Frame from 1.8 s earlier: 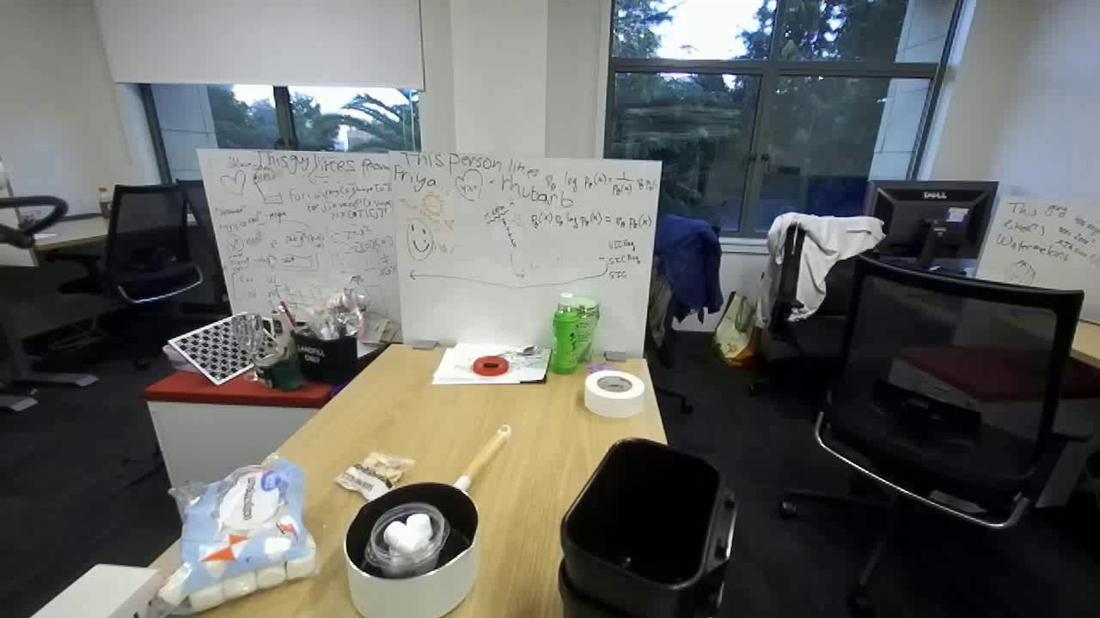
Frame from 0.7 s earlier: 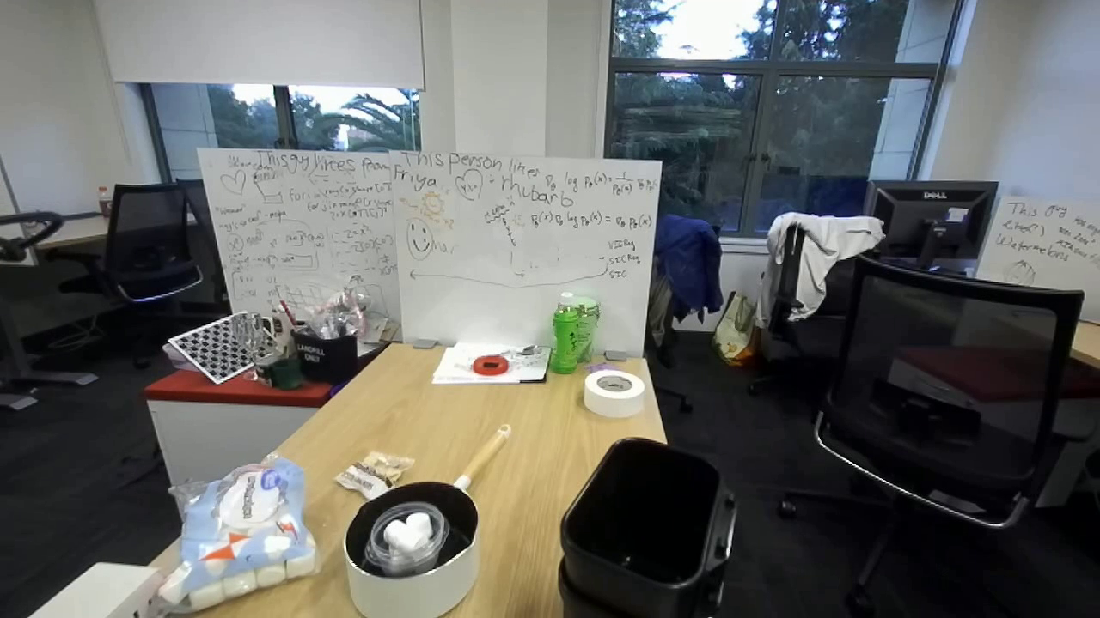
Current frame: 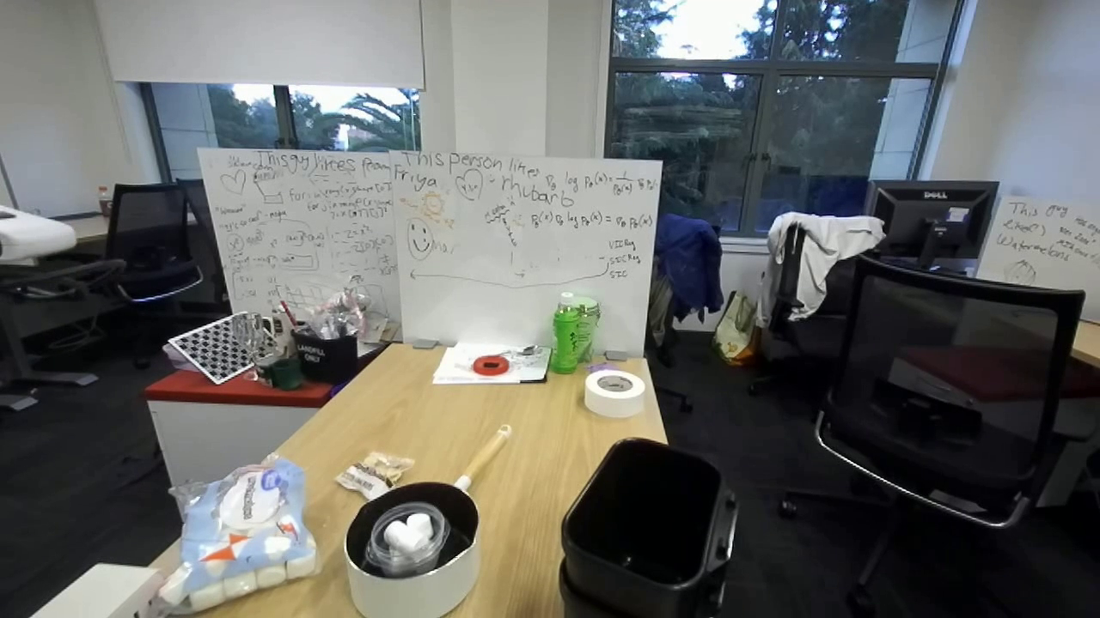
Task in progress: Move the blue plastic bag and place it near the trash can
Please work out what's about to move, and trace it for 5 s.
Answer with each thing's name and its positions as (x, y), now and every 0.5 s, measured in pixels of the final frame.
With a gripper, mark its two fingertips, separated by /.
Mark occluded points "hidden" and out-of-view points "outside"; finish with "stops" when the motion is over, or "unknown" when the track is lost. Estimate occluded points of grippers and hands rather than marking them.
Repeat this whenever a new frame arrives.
gripper: outside outside (6, 465)/(2, 423) (105, 447)/(134, 401) (134, 457)/(174, 412) (135, 456)/(175, 411) (165, 456)/(219, 412) (203, 479)/(260, 437) (213, 491)/(272, 451) (223, 490)/(269, 458) (243, 481)/(258, 471)

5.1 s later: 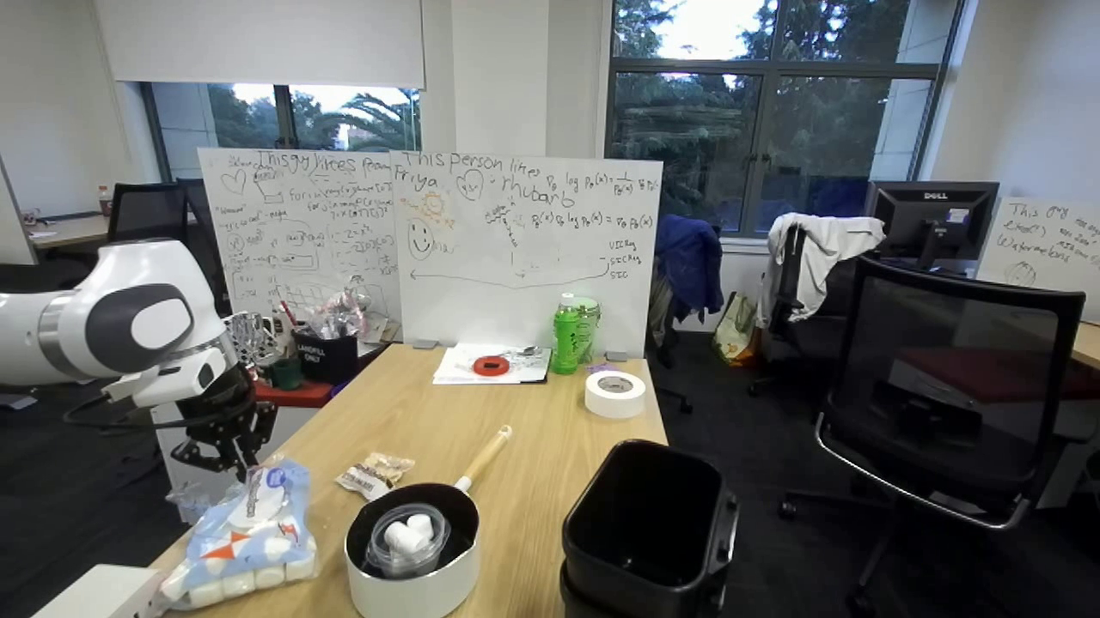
blue plastic marshmallow bag: (244, 537) (255, 519) (266, 501) (290, 443) (298, 394) (310, 368) (368, 384) (388, 408) (406, 418) (430, 424) (456, 474)
gripper: (246, 479)/(256, 472) (253, 473)/(253, 472) (272, 433)/(272, 432) (289, 389)/(289, 389) (290, 345)/(291, 344) (306, 303)/(307, 303) (379, 332)/(380, 331) (407, 340)/(408, 339) (407, 344)/(408, 344) (420, 346)/(421, 345) (451, 392)/(452, 392)

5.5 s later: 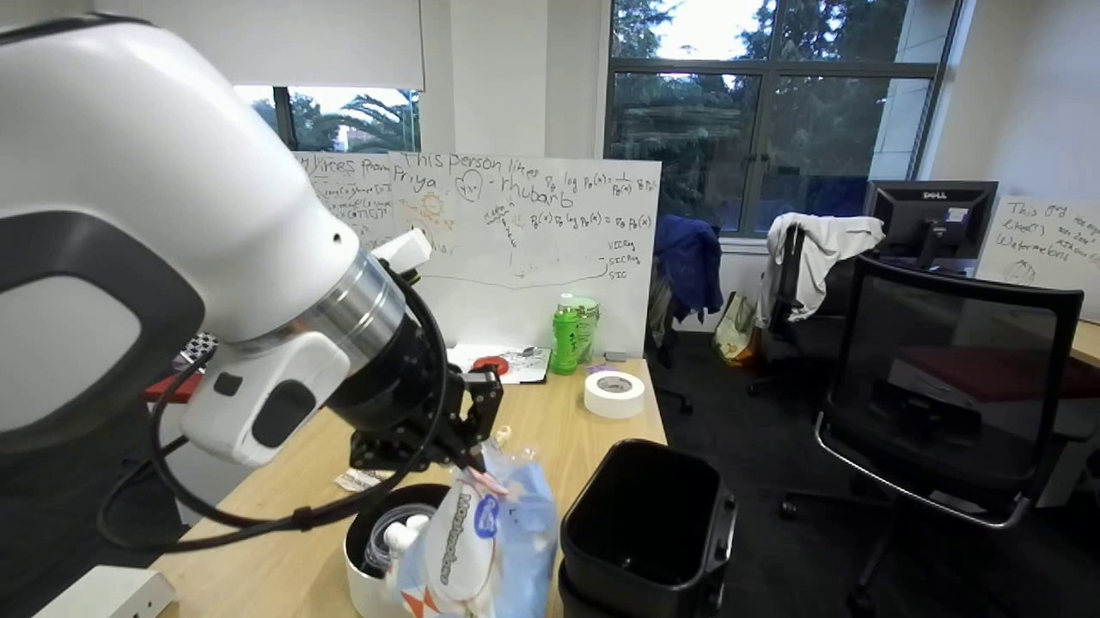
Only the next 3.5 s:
blue plastic marshmallow bag: (478, 553) (514, 615) (486, 615) (478, 616) hidden hidden hidden hidden
gripper: (477, 466)/(477, 466) (506, 561)/(507, 561) (479, 566)/(480, 565) outside outside outside/(458, 557) (307, 523)/(414, 452) (304, 528)/(412, 456)

